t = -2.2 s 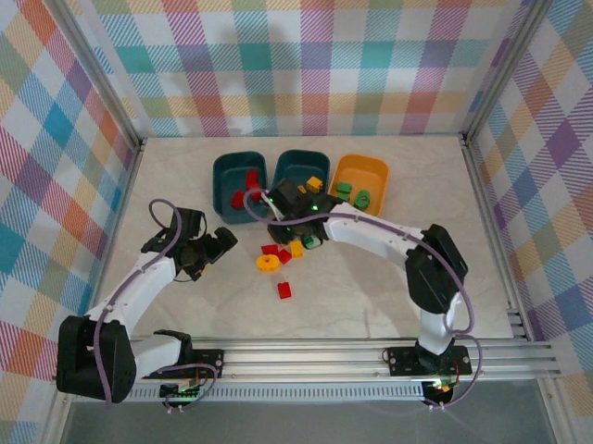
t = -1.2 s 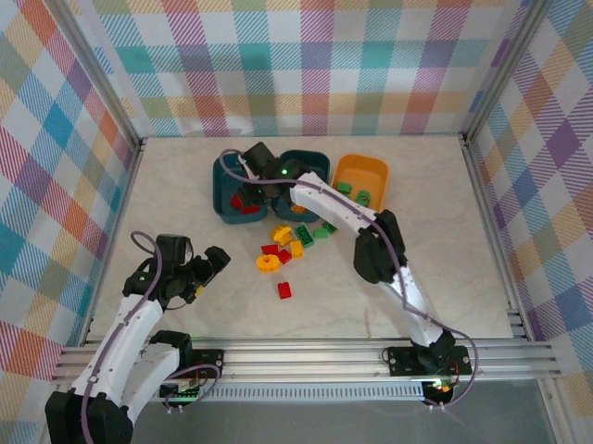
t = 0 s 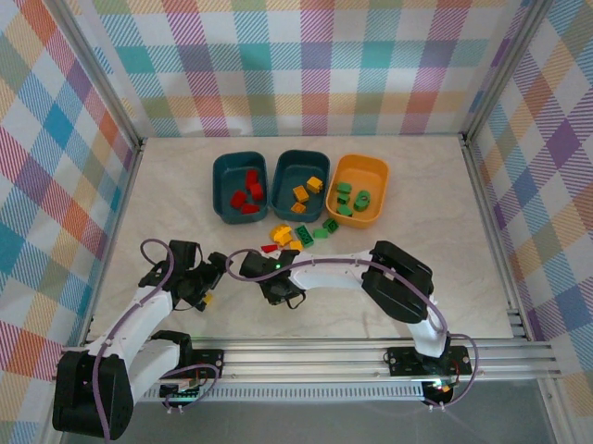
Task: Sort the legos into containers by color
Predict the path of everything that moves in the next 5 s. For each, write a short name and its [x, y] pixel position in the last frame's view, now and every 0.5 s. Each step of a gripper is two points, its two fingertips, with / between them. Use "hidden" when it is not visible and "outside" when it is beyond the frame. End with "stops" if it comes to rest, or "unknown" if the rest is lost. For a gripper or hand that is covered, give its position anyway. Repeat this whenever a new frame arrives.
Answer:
round yellow lego piece: hidden hidden hidden [268, 264] [268, 264] [268, 264] [268, 264] [268, 264] hidden hidden [297, 189]
robot's left gripper: [212, 294]/[229, 267] [210, 291]/[228, 264] [210, 293]/[231, 268] [216, 282]/[237, 259] [248, 263]/[278, 257] [252, 265]/[278, 263] [256, 264]/[278, 263] [256, 253]/[276, 252] [322, 195]/[341, 194] [328, 188]/[346, 188] [286, 183]/[306, 178]
robot's right gripper: [278, 292]/[287, 288] [262, 246]/[270, 243] [255, 194]/[263, 191] [251, 194]/[269, 187] [310, 233]/[331, 227] [327, 237]/[348, 233] [326, 236]/[347, 231] [336, 232]/[356, 230] [380, 233]/[399, 241] [383, 235]/[403, 244] [358, 246]/[377, 250]

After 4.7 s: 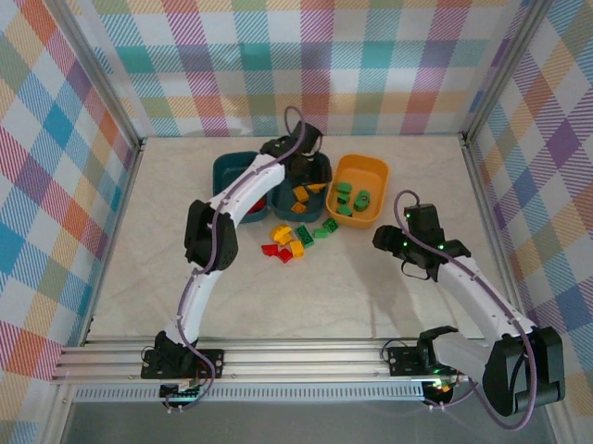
yellow square lego brick: [296, 249] [296, 249] hidden [296, 251] hidden hidden hidden hidden [312, 204] stops
robot's left gripper: [307, 180]/[325, 178] [285, 183]/[313, 177] [242, 186]/[271, 172] [208, 271]/[236, 253] [209, 270]/[236, 251] [214, 290]/[238, 269] [209, 289]/[233, 268] [189, 293]/[211, 266] [188, 302]/[210, 275] stops
robot's right gripper: [379, 237]/[398, 245] [331, 246]/[351, 246] [296, 247]/[309, 245] [288, 246]/[300, 245] [289, 248]/[297, 246] [304, 183]/[312, 182] [299, 184]/[317, 181] [253, 251]/[269, 239] [262, 253]/[282, 246] [258, 250]/[273, 246] [258, 250]/[272, 245]

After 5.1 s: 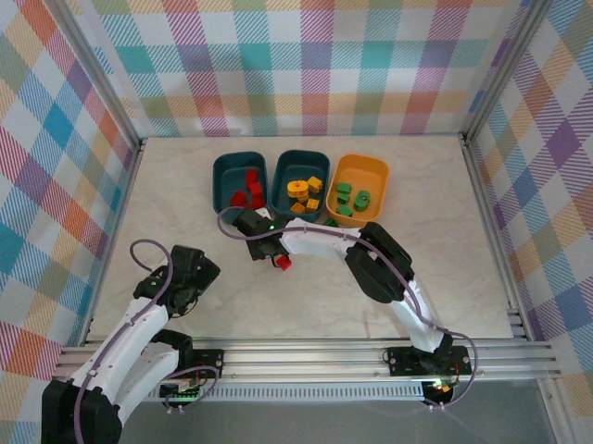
red square lego brick: [284, 263] [284, 263] [284, 263] [284, 263] hidden hidden hidden [255, 207] stops
robot's left gripper: [186, 297]/[208, 271] [187, 285]/[212, 261] [195, 285]/[221, 264] [211, 278]/[234, 257] [224, 281]/[244, 258] [221, 280]/[242, 257] [211, 287]/[232, 263] [211, 288]/[232, 264] [218, 286]/[238, 262] [223, 281]/[243, 257] [223, 280]/[243, 257]
robot's right gripper: [258, 249]/[271, 244] [234, 199]/[247, 196] [240, 189]/[260, 184] [272, 234]/[290, 225] [278, 269]/[292, 260] [277, 257]/[285, 253] [248, 205]/[257, 202] [246, 200]/[265, 193] [276, 237]/[295, 228] [271, 239]/[292, 230] [268, 237]/[287, 228]

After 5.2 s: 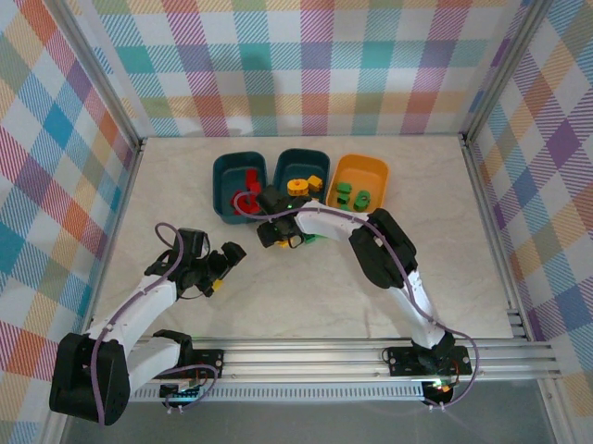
yellow square lego brick: [284, 241] [284, 241] [284, 241] [284, 241] [284, 241] [285, 231] [288, 218] [290, 205] stops
long green lego brick: [306, 233] [306, 233] [306, 233] [306, 233] hidden hidden hidden [315, 241] [315, 241] [315, 241] hidden
robot's left gripper: [223, 280]/[243, 257] [222, 281]/[242, 258] [222, 276]/[242, 253] [223, 273]/[243, 250] [222, 272]/[243, 250] [219, 272]/[240, 249] [219, 272]/[239, 250] [222, 275]/[242, 252] [222, 273]/[243, 251] [227, 279]/[247, 258] [239, 284]/[262, 265]
robot's right gripper: [268, 237]/[286, 229] [267, 237]/[282, 230] [275, 204]/[291, 199] [292, 186]/[313, 181] [271, 226]/[290, 216] [275, 248]/[292, 235] [276, 244]/[285, 237] [278, 190]/[289, 186] [285, 191]/[305, 185] [301, 214]/[322, 208] [304, 246]/[323, 241]

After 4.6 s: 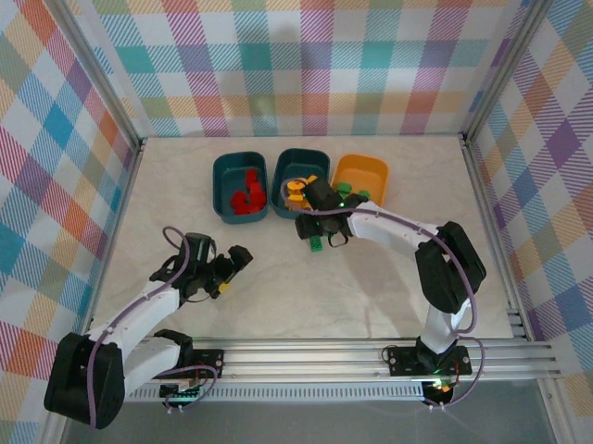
long green lego brick: [315, 241] hidden hidden hidden hidden hidden [359, 190] stops
light green lego brick: hidden hidden hidden hidden hidden [326, 231] hidden hidden hidden hidden [339, 200]
robot's left gripper: [230, 281]/[250, 260] [239, 284]/[263, 265] [240, 283]/[264, 264] [252, 274]/[276, 257] [267, 245]/[290, 229] [272, 244]/[296, 229] [260, 260]/[284, 245] [252, 262]/[277, 247] stops
robot's right gripper: [305, 226]/[325, 221] [304, 248]/[321, 244] [302, 246]/[310, 243] [302, 226]/[311, 223] [340, 200]/[348, 200] [340, 193]/[359, 194] [316, 234]/[340, 234] [316, 228]/[332, 228] [323, 229]/[333, 229] [320, 227]/[331, 226] [322, 233]/[327, 232]

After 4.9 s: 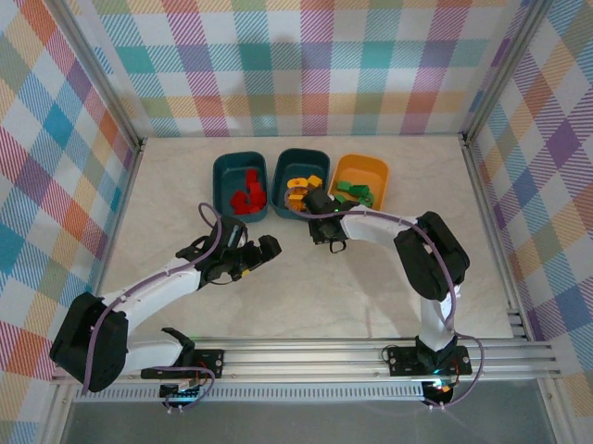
dark green square lego brick: hidden hidden [327, 222] hidden hidden hidden hidden [353, 195] stops
robot's left gripper: [252, 265]/[276, 250] [251, 265]/[276, 249] [251, 265]/[275, 250] [249, 266]/[274, 251] [248, 267]/[272, 252] [244, 270]/[270, 255] [242, 269]/[267, 254] [216, 212]/[238, 190] [187, 197]/[206, 186] [200, 195]/[213, 190] [208, 196]/[213, 195]
robot's right gripper: [321, 233]/[327, 232] [322, 221]/[326, 220] [355, 195]/[362, 195] [323, 216]/[341, 213] [325, 225]/[345, 225] [320, 223]/[334, 220] [325, 217]/[334, 216] [340, 183]/[356, 184] [372, 179]/[389, 182] [377, 194]/[385, 196] [378, 197]/[380, 198]

